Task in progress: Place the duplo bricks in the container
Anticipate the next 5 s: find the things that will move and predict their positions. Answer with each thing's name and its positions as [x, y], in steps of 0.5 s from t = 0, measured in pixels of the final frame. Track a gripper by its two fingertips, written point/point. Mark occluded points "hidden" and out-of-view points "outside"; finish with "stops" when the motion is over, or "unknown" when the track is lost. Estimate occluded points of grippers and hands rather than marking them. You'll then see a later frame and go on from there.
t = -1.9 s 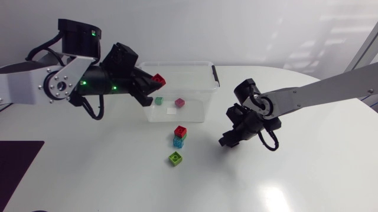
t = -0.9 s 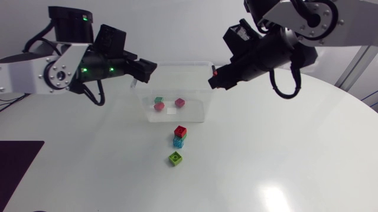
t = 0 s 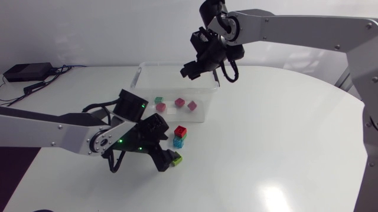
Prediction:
red duplo brick: [192, 105] [181, 108] [181, 108] [181, 108] [181, 108] hidden hidden hidden [181, 108] stops
lime green duplo brick: [175, 158] [175, 158] [162, 137] [150, 109] [146, 64] [157, 74] [173, 99] [182, 114] stops
translucent blue duplo brick: [178, 142] [178, 142] [178, 142] [178, 142] [178, 142] hidden hidden [185, 104] [189, 73] [192, 73] [193, 91]
robot's left gripper: [166, 142]/[178, 162] [169, 152]/[179, 170] [171, 159]/[175, 166] [145, 113]/[150, 119] [147, 68]/[154, 72] [150, 71]/[161, 77] [141, 63]/[159, 72] [137, 93]/[155, 106] [159, 123]/[176, 138] [169, 124]/[185, 138] [172, 125]/[187, 136]
robot's right gripper: [189, 77]/[201, 72] [202, 92]/[222, 82] [196, 143]/[213, 126] [185, 158]/[199, 141] [176, 152]/[189, 136] [176, 146]/[185, 135] [180, 148]/[185, 143] [189, 113]/[194, 108] [191, 76]/[197, 72] [193, 77]/[203, 72] [199, 81]/[217, 71]

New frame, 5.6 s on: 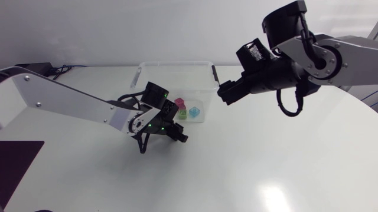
red duplo brick: hidden [173, 95] [164, 65] [162, 77] [160, 89] [159, 97] stops
robot's left gripper: [176, 131]/[182, 135] [169, 95]/[176, 99] [160, 67]/[168, 69] [154, 68]/[171, 74] [128, 50]/[151, 56] [107, 61]/[131, 67] [96, 63]/[121, 70] [92, 64]/[118, 72] [73, 69]/[102, 78] [51, 78]/[83, 88] [44, 88]/[78, 98]
robot's right gripper: [217, 95]/[237, 85] [212, 114]/[231, 102] [195, 136]/[211, 121] [184, 150]/[197, 134] [173, 146]/[186, 130] [173, 144]/[185, 129] [173, 142]/[184, 130] [176, 143]/[181, 137] [178, 115]/[184, 108] [189, 77]/[197, 73] [187, 82]/[205, 72]

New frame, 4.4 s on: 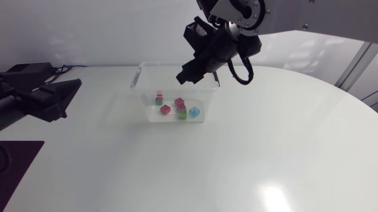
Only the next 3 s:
lime green duplo brick: [182, 114] [180, 114] [171, 113] stops
translucent blue duplo brick: [194, 112] [195, 110] [197, 105] stops
robot's left gripper: [55, 78]/[86, 88] [45, 86]/[78, 96] [27, 97]/[64, 106] [19, 106]/[59, 113] [18, 108]/[58, 114] [17, 114]/[58, 119] [34, 123]/[71, 127]
robot's right gripper: [189, 80]/[196, 75] [185, 84]/[201, 75] [232, 65]/[259, 54] [280, 91]/[313, 83] [303, 108]/[340, 101] [310, 116]/[349, 109] [305, 125]/[343, 122]

